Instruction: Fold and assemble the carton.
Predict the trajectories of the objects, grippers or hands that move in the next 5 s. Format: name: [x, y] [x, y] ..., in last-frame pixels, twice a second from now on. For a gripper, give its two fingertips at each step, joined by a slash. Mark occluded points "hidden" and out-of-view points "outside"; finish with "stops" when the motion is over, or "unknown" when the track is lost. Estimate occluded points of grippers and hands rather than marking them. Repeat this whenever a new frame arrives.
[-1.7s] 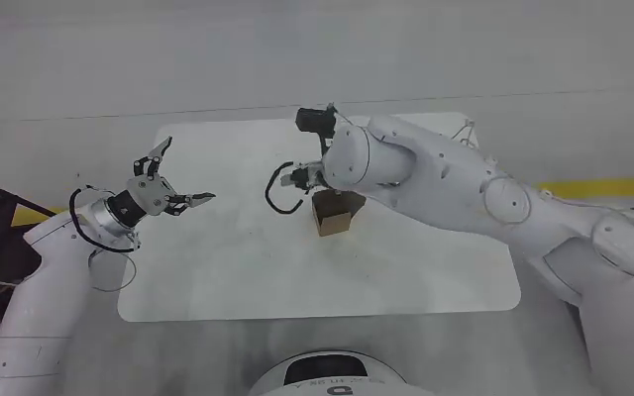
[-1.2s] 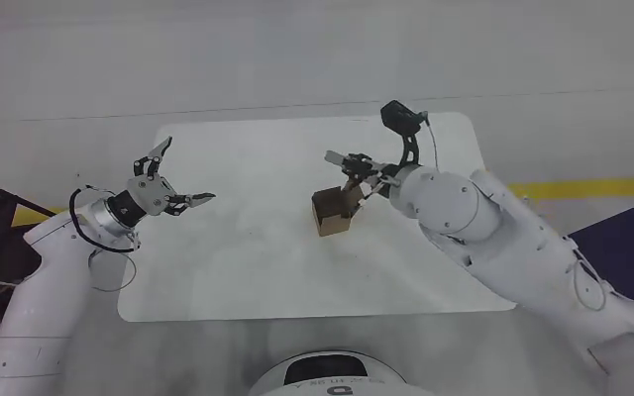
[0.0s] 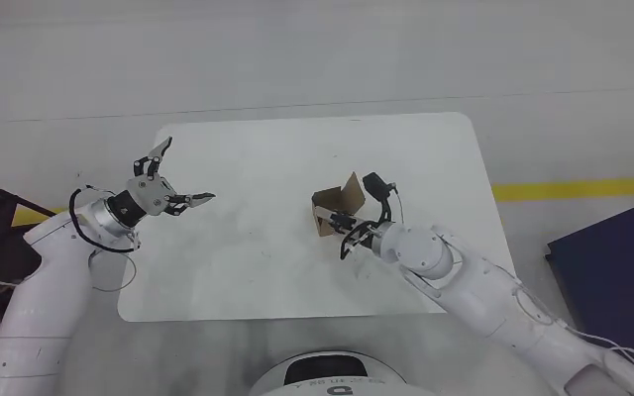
small brown cardboard carton: [337, 207] [321, 219] [306, 230] [305, 234] [305, 235] [300, 236] [307, 227] [317, 214] [328, 201] stops
right gripper: [315, 209]/[334, 227] [322, 207]/[337, 223] [329, 204]/[341, 219] [320, 202]/[337, 223] [312, 204]/[327, 228] [302, 206]/[319, 229] [309, 202]/[321, 223] [319, 197]/[326, 216] [330, 192]/[331, 209] [334, 185]/[339, 204] [337, 177]/[347, 200]

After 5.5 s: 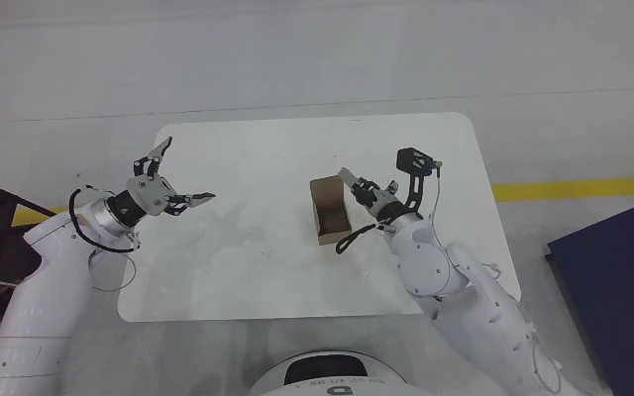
small brown cardboard carton: [330, 210] [330, 210] [330, 210] [328, 210] [327, 208] [325, 209] [322, 210] [320, 212] [341, 210] [348, 211] [349, 214]
left gripper: [171, 137]/[215, 195] [171, 137]/[215, 195] [171, 137]/[215, 195] [171, 137]/[215, 195] [171, 137]/[215, 195] [171, 137]/[215, 195] [171, 137]/[215, 195] [171, 137]/[215, 195] [171, 137]/[215, 195] [200, 155]/[225, 214] [240, 185]/[242, 240]
right gripper: [340, 169]/[356, 195] [342, 190]/[357, 210] [344, 210]/[358, 225] [337, 215]/[349, 228] [348, 208]/[358, 223] [335, 215]/[346, 226] [331, 215]/[336, 226] [329, 218]/[328, 230] [351, 217]/[348, 228] [347, 214]/[352, 228] [339, 210]/[353, 228]

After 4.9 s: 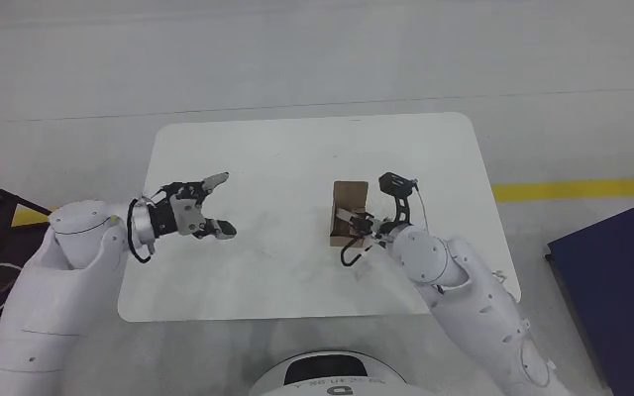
small brown cardboard carton: [349, 214] [349, 214] [349, 214] [344, 215] [345, 216] [343, 214] [332, 201] [322, 208] [323, 213] [323, 213] [324, 207]
left gripper: [228, 174]/[236, 234] [290, 227]/[265, 264] [300, 230]/[263, 253] [324, 217]/[296, 232] [335, 219]/[305, 232] [335, 224]/[318, 231] [327, 216]/[315, 221] [318, 216]/[301, 226] [292, 188]/[253, 217] [299, 190]/[263, 218] [296, 185]/[261, 213]
right gripper: [337, 211]/[350, 228] [349, 207]/[365, 229] [354, 199]/[371, 227] [352, 201]/[361, 230] [348, 205]/[358, 235] [349, 205]/[359, 234] [360, 197]/[364, 224] [350, 199]/[356, 226] [332, 210]/[345, 228] [307, 257]/[327, 262] [320, 235]/[337, 247]

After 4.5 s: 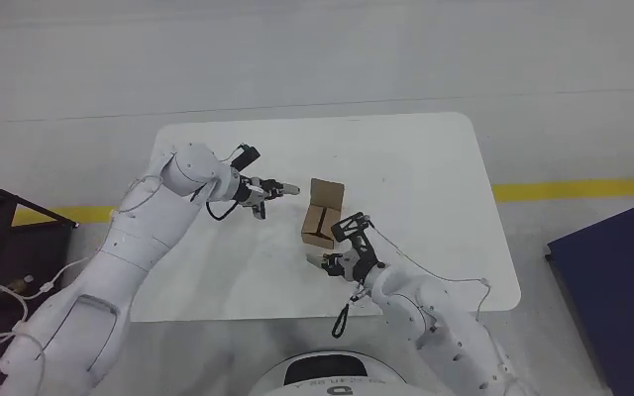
small brown cardboard carton: [323, 213] [324, 207] [325, 200] [326, 194] [325, 196] [320, 203] [309, 207] [301, 206] [303, 208] stops
left gripper: [299, 190]/[263, 218] [296, 185]/[261, 213] [293, 180]/[259, 208] [289, 175]/[257, 203] [308, 173]/[275, 201] [309, 188]/[277, 213] [299, 196]/[266, 224] [272, 200]/[244, 235] [283, 205]/[252, 238] [290, 210]/[254, 241] [297, 214]/[257, 244]
right gripper: [307, 257]/[327, 262] [320, 235]/[337, 247] [333, 213]/[347, 231] [346, 190]/[357, 216] [347, 190]/[351, 218] [342, 181]/[340, 211] [326, 178]/[329, 211] [326, 174]/[324, 205] [327, 178]/[324, 209] [329, 182]/[329, 212] [328, 186]/[332, 214]

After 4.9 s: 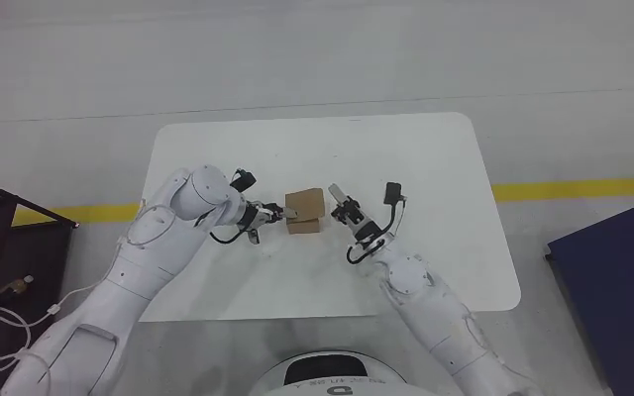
small brown cardboard carton: [304, 210] [305, 211] [307, 213] [303, 215] [300, 215] [298, 215] [295, 214] [293, 214] stops
left gripper: [296, 214]/[257, 244] [298, 216]/[258, 244] [300, 217]/[259, 244] [300, 220]/[260, 245] [300, 220]/[260, 245] [299, 217]/[260, 243] [293, 206]/[261, 238] [280, 200]/[252, 237] [269, 199]/[246, 241] [266, 205]/[248, 250] [270, 208]/[254, 253]
right gripper: [331, 185]/[333, 214] [317, 192]/[327, 216] [303, 199]/[320, 218] [294, 200]/[313, 220] [291, 200]/[310, 220] [288, 200]/[308, 220] [286, 198]/[307, 219] [280, 200]/[302, 220] [273, 205]/[296, 222] stops

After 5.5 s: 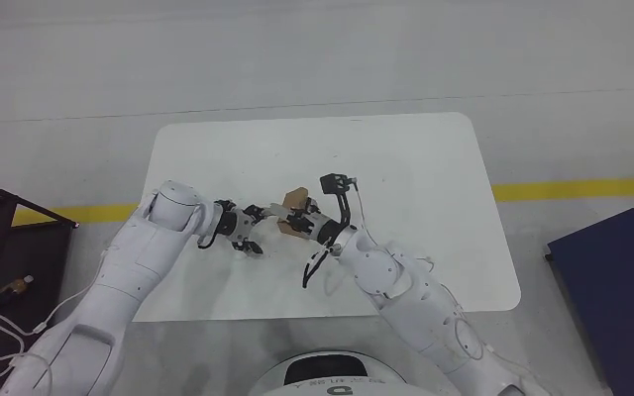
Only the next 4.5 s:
left gripper: [278, 211]/[263, 252] [280, 211]/[263, 252] [281, 212]/[263, 251] [282, 213]/[265, 251] [282, 212]/[265, 251] [283, 210]/[265, 251] [286, 208]/[264, 248] [291, 205]/[264, 244] [296, 205]/[265, 243] [297, 204]/[266, 242]
right gripper: [269, 207]/[292, 223] [284, 203]/[302, 220] [290, 205]/[304, 220] [290, 206]/[301, 221] [301, 198]/[303, 216] [308, 192]/[305, 211] [310, 189]/[313, 213] [311, 187]/[324, 217] [316, 188]/[328, 220] [318, 192]/[329, 217]

